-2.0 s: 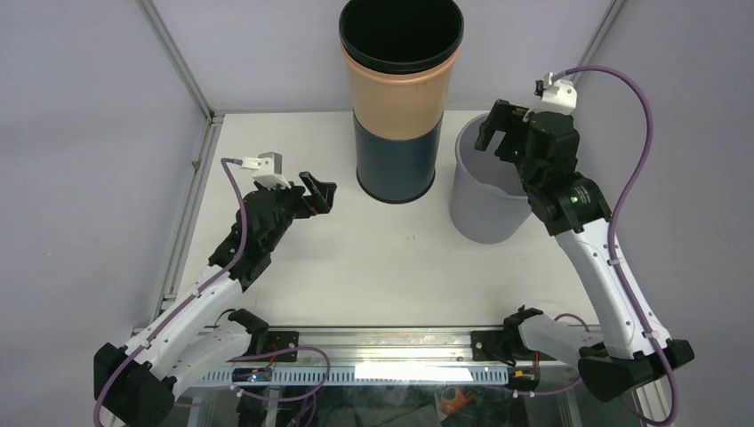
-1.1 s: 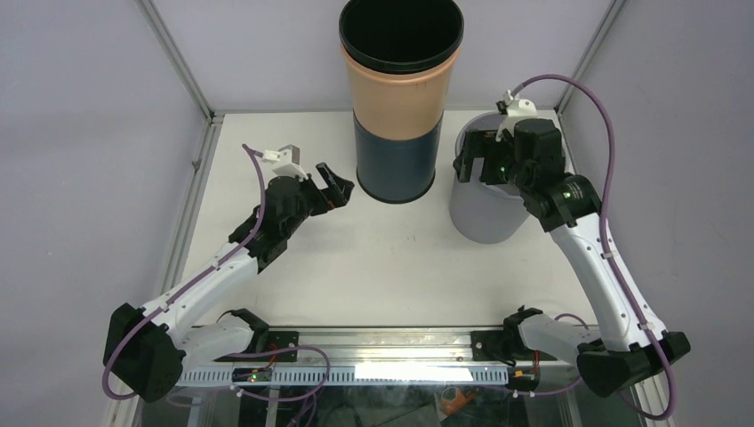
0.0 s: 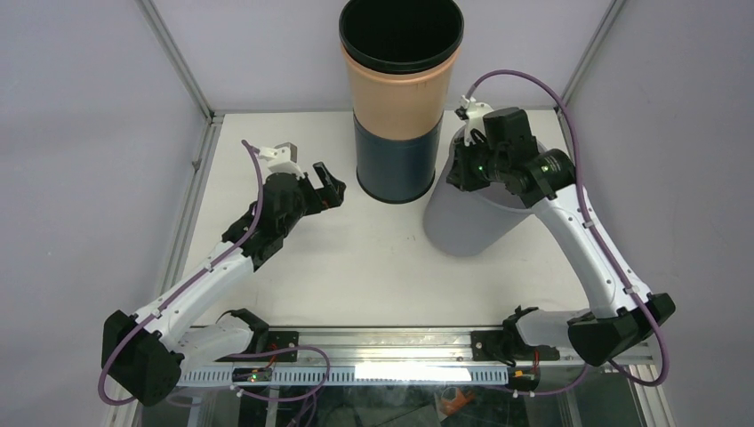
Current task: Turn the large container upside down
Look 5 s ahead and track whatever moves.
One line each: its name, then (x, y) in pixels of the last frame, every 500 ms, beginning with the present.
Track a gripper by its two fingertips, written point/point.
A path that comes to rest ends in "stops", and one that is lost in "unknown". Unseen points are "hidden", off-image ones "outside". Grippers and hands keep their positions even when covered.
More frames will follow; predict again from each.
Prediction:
light grey bucket: (485, 190) (453, 188) (393, 222) (385, 254) (393, 246) (395, 245) (401, 242) (407, 238) (409, 235) stops
robot's left gripper: (312, 192)/(343, 184) (312, 170)/(344, 163) (292, 165)/(322, 155) (282, 143)/(312, 133) (296, 169)/(326, 161) (303, 192)/(331, 183) (294, 211)/(324, 200) (306, 231)/(330, 221) (328, 229)/(348, 218) (335, 227)/(353, 216) (339, 232)/(356, 219)
robot's right gripper: (449, 179)/(451, 178) (425, 184)/(426, 183) (393, 200)/(394, 200) (411, 217)/(412, 218) (426, 198)/(441, 206) (436, 203)/(452, 203) (444, 198)/(459, 197) (451, 194)/(458, 194) (449, 190)/(456, 189) stops

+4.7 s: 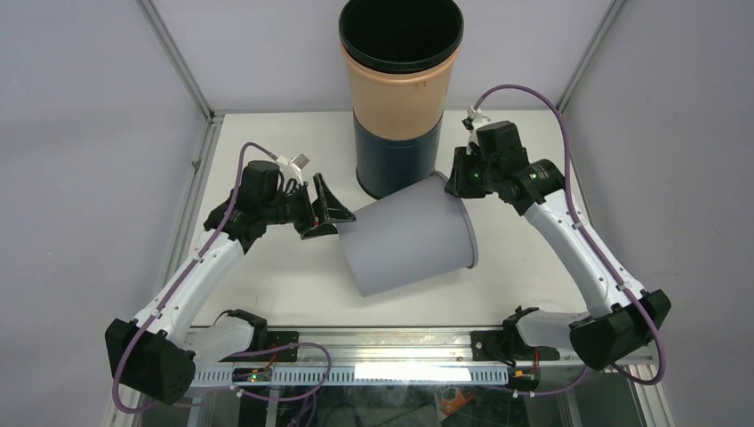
light grey bucket: (410, 235) (414, 232) (413, 237) (385, 258) (345, 286) (337, 294) (338, 292) (338, 286) (340, 255) (341, 226) (340, 222)
robot's left gripper: (337, 229)/(355, 217) (339, 229)/(356, 215) (357, 211)/(373, 198) (375, 153)/(387, 143) (376, 160)/(391, 150) (326, 174)/(349, 163) (278, 182)/(300, 164) (283, 200)/(303, 181) (282, 194)/(302, 176) stops
robot's right gripper: (448, 188)/(455, 188) (449, 187)/(458, 187) (464, 180)/(473, 180) (448, 224)/(456, 224) (432, 223)/(448, 226) (427, 247)/(441, 238) (418, 282)/(426, 262) (403, 275)/(414, 255) (402, 201)/(428, 188) (415, 199)/(441, 194) (380, 219)/(388, 220)

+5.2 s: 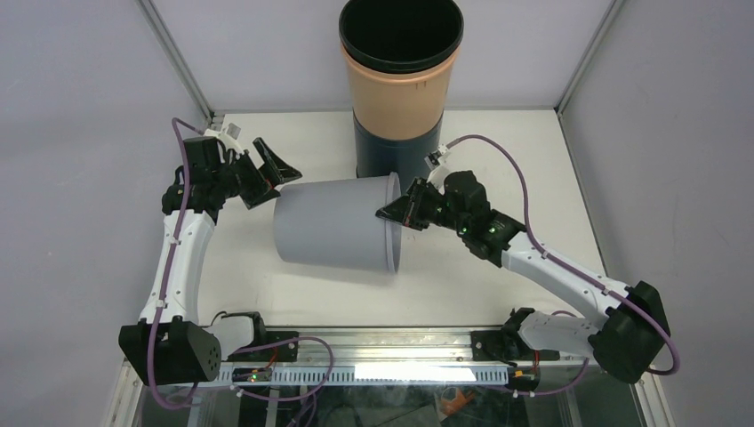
light grey bucket: (339, 223) (338, 219) (326, 216) (334, 208) (329, 212) (344, 220) (347, 223) (287, 185) (277, 179) (277, 179) (253, 140)
robot's left gripper: (278, 192)/(299, 173) (266, 153)/(289, 137) (259, 165)/(283, 145) (253, 137)/(277, 121) (259, 135)/(281, 121) (259, 139)/(283, 128) (258, 138)/(284, 128) (221, 129)/(254, 115) (296, 197)/(330, 197) (274, 221)/(308, 210) (255, 166)/(283, 149)
robot's right gripper: (378, 214)/(379, 214) (390, 203)/(390, 203) (375, 196)/(375, 196) (394, 214)/(394, 214) (398, 226)/(397, 230) (392, 220)/(405, 234) (388, 257)/(404, 253) (320, 222)/(334, 220) (376, 213)/(397, 210) (411, 212)/(439, 212) (414, 192)/(448, 193)

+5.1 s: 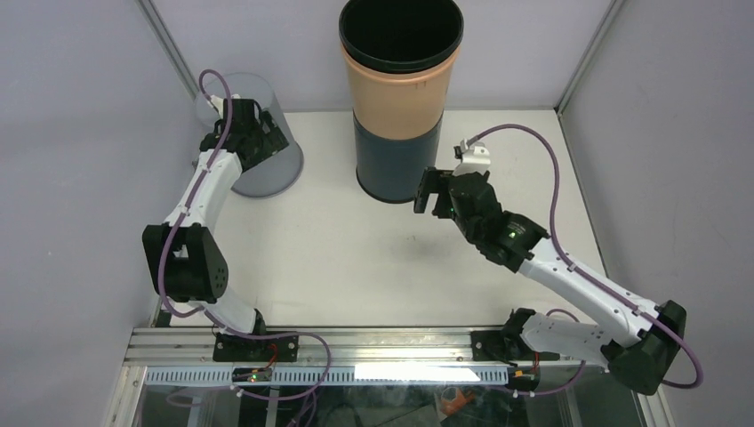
large black ribbed container: (401, 61) (401, 61) (401, 61) (401, 61) (398, 60) (398, 60) (398, 60) (397, 58) (396, 49) (393, 38) (386, 39)
orange bucket: (399, 85) (399, 85) (399, 85) (399, 85) (399, 85) (399, 85) (399, 85) (399, 85) (397, 86) (393, 88) (383, 88)
robot's left gripper: (256, 162)/(283, 145) (304, 98)/(337, 97) (315, 99)/(346, 100) (305, 50)/(336, 43) (329, 56)/(354, 41) (329, 50)/(345, 37) (339, 49)/(352, 37) (343, 46)/(350, 39) (344, 37)/(348, 33) (334, 17)/(338, 14) (340, 29)/(342, 29)
robot's right gripper: (417, 189)/(451, 190) (442, 87)/(480, 91) (467, 37)/(486, 47) (451, 28)/(463, 36) (451, 28)/(458, 33) (452, 28)/(457, 32) (452, 27)/(457, 32) (452, 27)/(457, 31) (453, 20)/(458, 24) outside/(467, 6) outside/(471, 3)

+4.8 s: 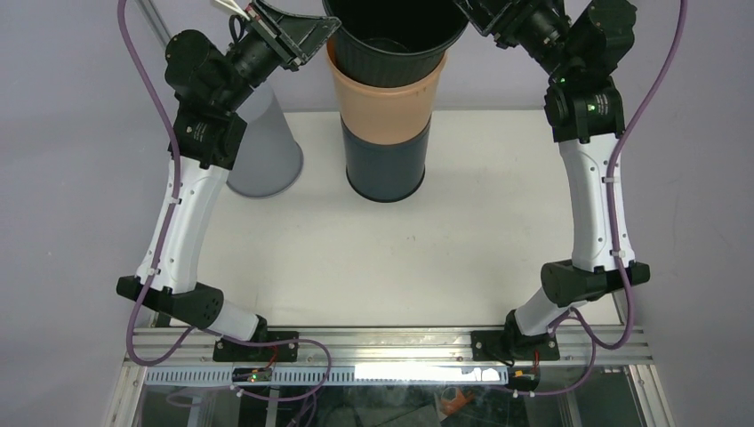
large black ribbed container: (392, 31) (374, 55) (373, 55) (373, 55) (375, 54) (376, 53) (375, 53) (375, 53) (372, 52) (371, 45) (366, 25)
orange bucket: (386, 91) (376, 83) (376, 83) (376, 83) (376, 83) (376, 83) (376, 83) (376, 83) (375, 83) (373, 83) (366, 85)
robot's left gripper: (335, 21)/(338, 19) (340, 36)/(340, 36) (309, 32)/(334, 17) (317, 52)/(340, 34) (318, 45)/(336, 29) (320, 43)/(337, 28) (319, 42)/(335, 27) (319, 44)/(335, 29) (322, 44)/(332, 34) (321, 37)/(327, 31) (312, 15)/(316, 11)
robot's right gripper: outside/(470, 3) (452, 9)/(468, 14) (444, 20)/(461, 26) (441, 31)/(459, 37) (441, 35)/(459, 41) (437, 17)/(452, 25) (428, 19)/(440, 27) (421, 16)/(432, 24) (423, 14)/(430, 19) (424, 9)/(430, 14) outside

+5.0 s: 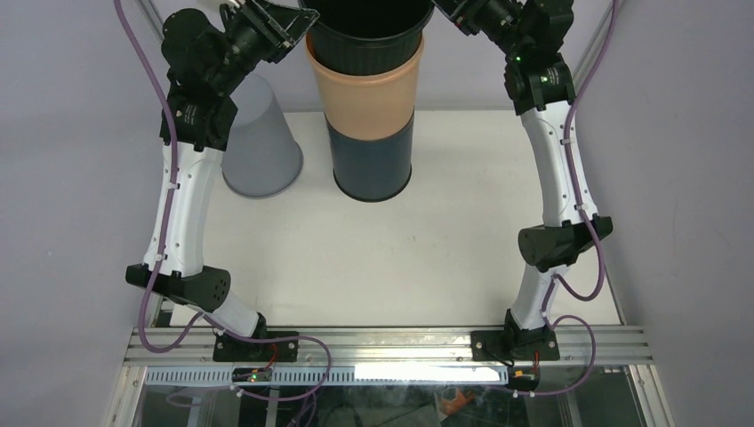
large black ribbed container: (366, 26) (367, 12) (369, 3) (370, 12) (363, 21) (356, 28) (383, 32) (372, 35) (369, 36) (368, 40) (366, 42)
robot's left gripper: (312, 17)/(317, 12) outside outside (314, 26)/(316, 27) (319, 35)/(321, 37) (330, 54)/(330, 54) (332, 51)/(338, 71) (312, 58)/(332, 83) (266, 58)/(299, 77) (219, 29)/(258, 18) (227, 31)/(255, 31)
robot's right gripper: outside outside outside (443, 12)/(447, 12) (436, 19)/(443, 20) (424, 36)/(424, 36) (451, 48)/(451, 48) (445, 52)/(445, 52) (442, 56)/(442, 56) (443, 65)/(443, 65) (441, 67)/(441, 67)

